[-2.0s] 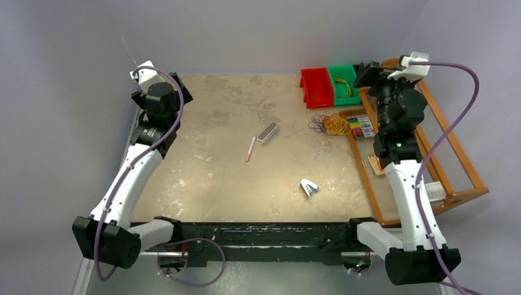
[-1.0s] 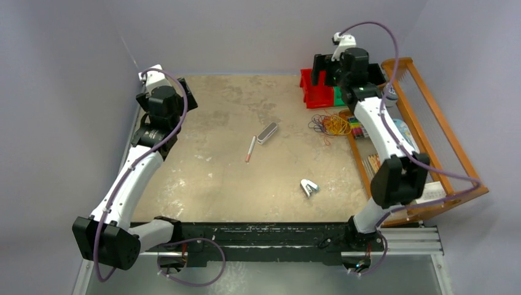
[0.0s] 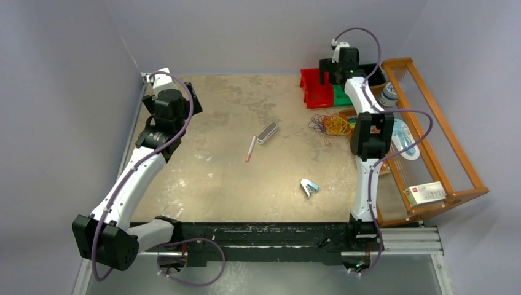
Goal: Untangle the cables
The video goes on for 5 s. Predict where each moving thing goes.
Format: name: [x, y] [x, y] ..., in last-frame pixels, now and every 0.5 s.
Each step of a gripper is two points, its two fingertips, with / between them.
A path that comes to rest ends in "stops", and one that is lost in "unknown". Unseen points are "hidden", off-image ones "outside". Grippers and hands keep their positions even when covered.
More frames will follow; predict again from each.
joined red, green and black bins: [344, 85] [344, 85] [335, 85] [317, 89] [297, 95] [272, 105] [262, 109] stops
robot's right gripper: [322, 80]/[342, 78] [317, 88]/[336, 86] [309, 87]/[326, 86] [283, 98]/[299, 94] [269, 107]/[285, 102] [244, 120]/[259, 112] [250, 112]/[268, 103] [309, 106]/[332, 107] [314, 123]/[336, 121] [317, 125]/[338, 122] [324, 127]/[334, 125]

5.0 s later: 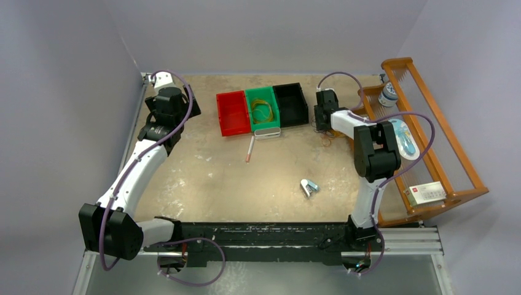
yellow cable: [336, 126] [317, 132] [299, 145] [283, 162] [272, 172] [271, 172] [271, 172] [271, 172] [271, 169] [269, 163] [269, 162]
dark purple cable: [324, 126] [303, 133] [286, 147] [271, 167] [261, 179] [261, 179] [261, 179] [261, 179] [259, 175] [255, 165] [254, 163]
orange cable: [331, 125] [310, 131] [292, 144] [276, 162] [266, 173] [266, 173] [266, 173] [266, 173] [265, 168] [263, 157] [262, 156]
orange cable: [328, 133] [310, 140] [294, 152] [280, 169] [271, 179] [271, 179] [271, 179] [271, 179] [269, 176] [265, 169] [263, 166]
robot's left gripper: [167, 111]/[191, 103] [168, 112]/[192, 104] [178, 112]/[201, 103] [188, 125]/[208, 116] [214, 145]/[232, 141] [238, 165]/[251, 163] [245, 173]/[252, 173] [253, 165]/[254, 165] [250, 161]/[251, 161] [254, 136]/[255, 136] [256, 136]/[257, 136]
robot's right gripper: [324, 127]/[334, 125] [321, 131]/[322, 131] [271, 152]/[271, 152] [266, 171]/[272, 166] [271, 153]/[285, 146] [277, 152]/[290, 149] [275, 153]/[287, 150] [275, 153]/[286, 150] [274, 152]/[286, 149] [269, 144]/[283, 140] [259, 145]/[270, 139]

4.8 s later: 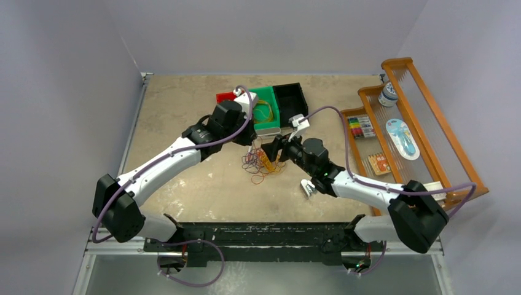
orange cable: [262, 156] [262, 157] [262, 158] [262, 158] [262, 158] [262, 158] [262, 158] [260, 155] [260, 153] [260, 147] [261, 119]
robot's left gripper: [256, 136]/[256, 136] [255, 137]/[256, 137] [251, 139]/[257, 141] [252, 143]/[258, 145] [245, 141]/[255, 143] [246, 143]/[254, 145] [252, 141]/[253, 141] [253, 132]/[254, 132] [254, 130]/[255, 131] [258, 124]/[259, 124] [260, 93]/[261, 93]
robot's right gripper: [262, 144]/[274, 139] [260, 142]/[263, 140] [258, 140]/[258, 140] [257, 140]/[257, 140] [257, 140]/[257, 140] [257, 140]/[257, 140] [257, 142]/[262, 139] [264, 150]/[275, 141] [251, 147]/[262, 134] [248, 141]/[256, 131] [250, 141]/[255, 135]

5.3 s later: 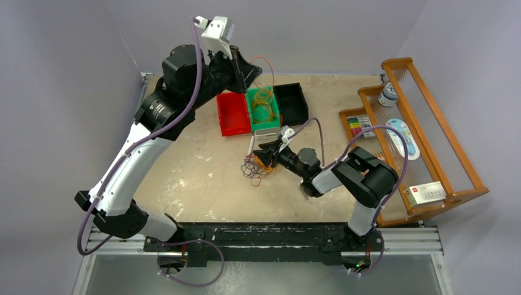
orange cable: [263, 82] [258, 83] [255, 93] [246, 100] [235, 106] [234, 110] [234, 113] stops
robot's left gripper: [260, 68]/[261, 69] [257, 56]/[258, 56] [253, 75]/[254, 75] [233, 76]/[234, 76] [233, 84]/[234, 84] [230, 90]/[231, 90] [228, 100]/[229, 100] [228, 115]/[231, 114] [223, 105]/[235, 103] [218, 98]/[234, 94] [215, 91]/[233, 87]
robot's right gripper: [253, 150]/[258, 145] [259, 162]/[264, 157] [267, 145]/[276, 139] [277, 136]/[289, 132] [279, 138]/[292, 133] [280, 139]/[293, 133] [281, 139]/[294, 133] [279, 141]/[293, 135] [282, 139]/[296, 134] [288, 133]/[306, 129] [290, 133]/[312, 128]

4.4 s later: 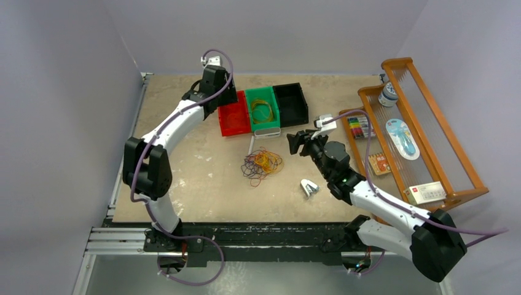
robot's left gripper: [219, 99]/[234, 96] [216, 91]/[234, 87] [214, 93]/[232, 89] [213, 95]/[231, 91] [215, 99]/[235, 96] [240, 137]/[255, 140] [241, 154]/[254, 157] [241, 157]/[253, 161] [241, 159]/[252, 163] [243, 157]/[252, 160] [249, 152]/[256, 155]
robot's right gripper: [288, 134]/[305, 129] [290, 133]/[311, 129] [291, 135]/[313, 131] [290, 140]/[312, 135] [291, 140]/[313, 134] [286, 144]/[303, 138] [284, 147]/[300, 140] stops

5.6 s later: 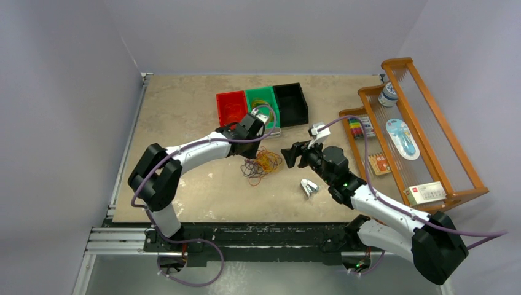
orange cable: [262, 166] [261, 164] [260, 162] [261, 162] [262, 162] [264, 163] [266, 164] [268, 163] [270, 162] [271, 158] [269, 147]
robot's left gripper: [252, 154]/[253, 154] [252, 148]/[253, 149] [253, 144]/[254, 145] [257, 146]/[257, 146] [260, 147]/[261, 148] [269, 152]/[269, 152] [271, 149]/[272, 150] [271, 146]/[271, 146] [272, 144]/[273, 144] [277, 129]/[278, 130] [277, 107]/[278, 108]
robot's right gripper: [282, 149]/[298, 143] [281, 148]/[298, 142] [282, 148]/[301, 141] [284, 146]/[303, 139] [285, 147]/[304, 139] [286, 149]/[304, 140] [278, 156]/[294, 141] [270, 161]/[283, 142] [260, 155]/[273, 136] [257, 150]/[264, 139] [255, 155]/[260, 146]

